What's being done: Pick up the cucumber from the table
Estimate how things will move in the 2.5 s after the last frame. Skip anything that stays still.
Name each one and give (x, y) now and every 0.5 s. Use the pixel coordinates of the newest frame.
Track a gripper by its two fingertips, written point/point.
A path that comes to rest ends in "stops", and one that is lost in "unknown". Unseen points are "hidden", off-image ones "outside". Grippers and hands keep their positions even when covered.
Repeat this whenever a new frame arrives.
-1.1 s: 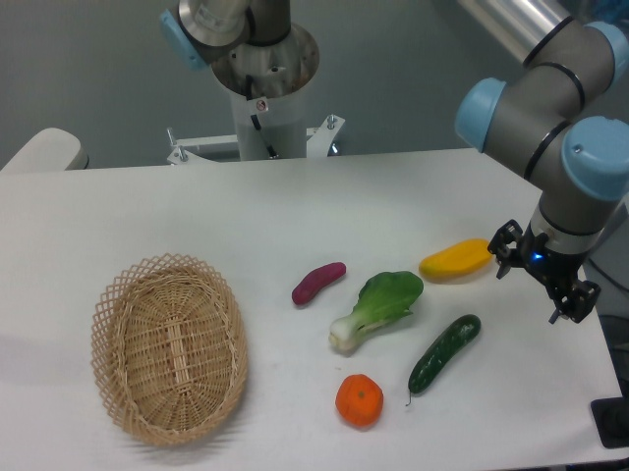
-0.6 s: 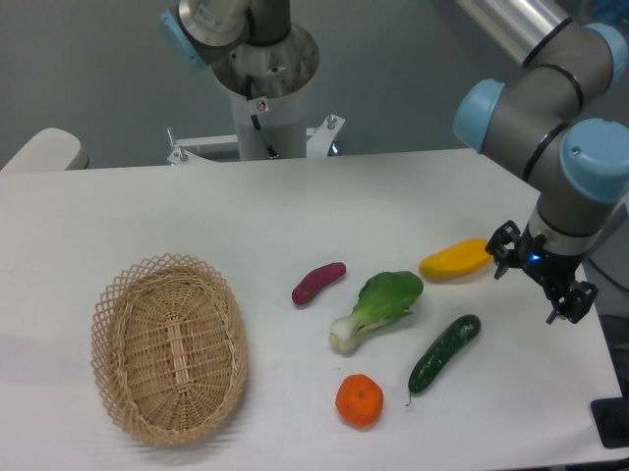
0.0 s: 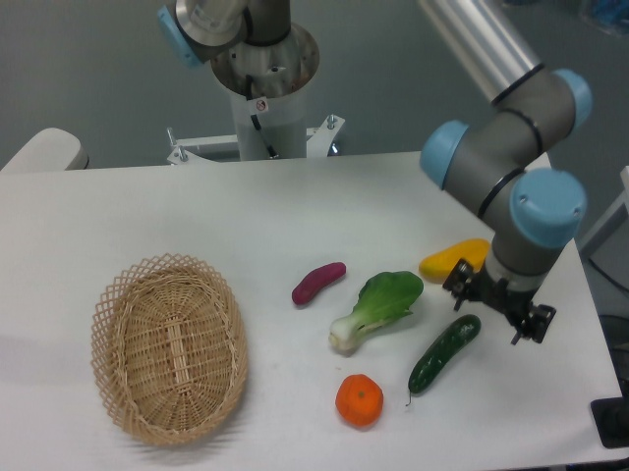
dark green cucumber: (444, 353) (444, 353) (444, 353) (444, 353) (448, 357) (465, 327)
gripper: (512, 334)/(461, 303) (492, 358)/(441, 332) (472, 358)/(424, 332) (455, 356)/(433, 344) (456, 355)/(443, 348) (477, 327)/(463, 318)

